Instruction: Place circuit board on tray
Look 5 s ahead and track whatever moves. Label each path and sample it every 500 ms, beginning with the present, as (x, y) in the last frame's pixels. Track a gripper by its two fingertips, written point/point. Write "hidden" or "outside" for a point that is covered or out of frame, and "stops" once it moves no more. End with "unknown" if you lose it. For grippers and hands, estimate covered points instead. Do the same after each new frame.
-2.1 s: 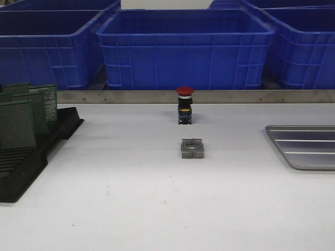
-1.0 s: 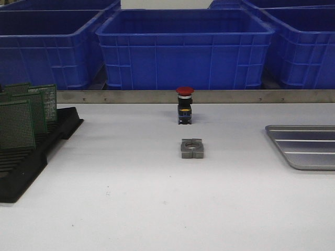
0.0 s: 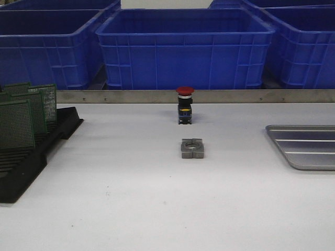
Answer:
green circuit board: (16, 125) (16, 125) (14, 125) (17, 119) (64, 84) (156, 43) (188, 35) (188, 35) (188, 35) (187, 37) (186, 40)
robot's left gripper: outside (19, 94)/(13, 109) (32, 125)/(26, 135) (26, 134)/(25, 135) (81, 90)/(81, 90) (181, 32)/(181, 32) (201, 28)/(201, 29) stops
robot's right gripper: outside outside outside outside outside outside outside outside outside (218, 62)/(239, 50) (180, 62)/(190, 56)

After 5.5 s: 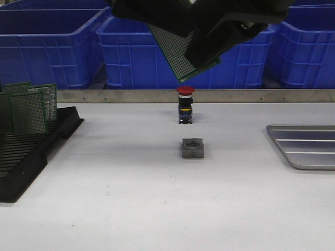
green circuit board: (184, 43) (308, 78) (319, 127) (307, 143) stops
green circuit board: (29, 113) (29, 113) (29, 113) (29, 113) (29, 113) (28, 113) (27, 108) (32, 79) (89, 56) (161, 51) (168, 45)
robot's left gripper: (200, 24)/(201, 32) (189, 15)/(191, 22) (189, 14)/(191, 22) (154, 44)/(148, 59) (51, 64)/(40, 81) (44, 96)/(35, 112) (43, 118)/(40, 123) (42, 93)/(41, 93) (116, 50)/(116, 51) (178, 46)/(178, 46) (183, 41)/(183, 41)
robot's right gripper: (190, 68)/(191, 68) (318, 103)/(319, 103) (330, 149)/(331, 149) (328, 127)/outside (329, 113)/outside (327, 110)/outside (328, 111)/outside (322, 87)/outside (225, 61)/(244, 56) (170, 68)/(188, 56) (175, 65)/(176, 65)

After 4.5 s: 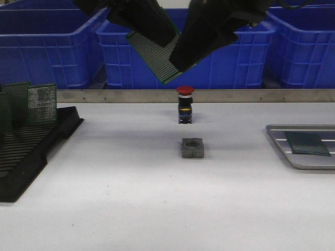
green circuit board: (161, 51) (168, 45) (181, 48) (300, 80) (315, 138) (309, 149) stops
robot's left gripper: (178, 46)/(178, 46) (183, 41)/(183, 41) (185, 34)/(181, 43) (176, 28)/(172, 38) (175, 28)/(172, 38) (149, 14)/(149, 15) outside outside outside outside outside
robot's right gripper: (170, 68)/(188, 56) (175, 65)/(176, 65) (187, 73)/(188, 73) (309, 101)/(309, 101) (326, 133)/outside outside outside outside outside outside outside

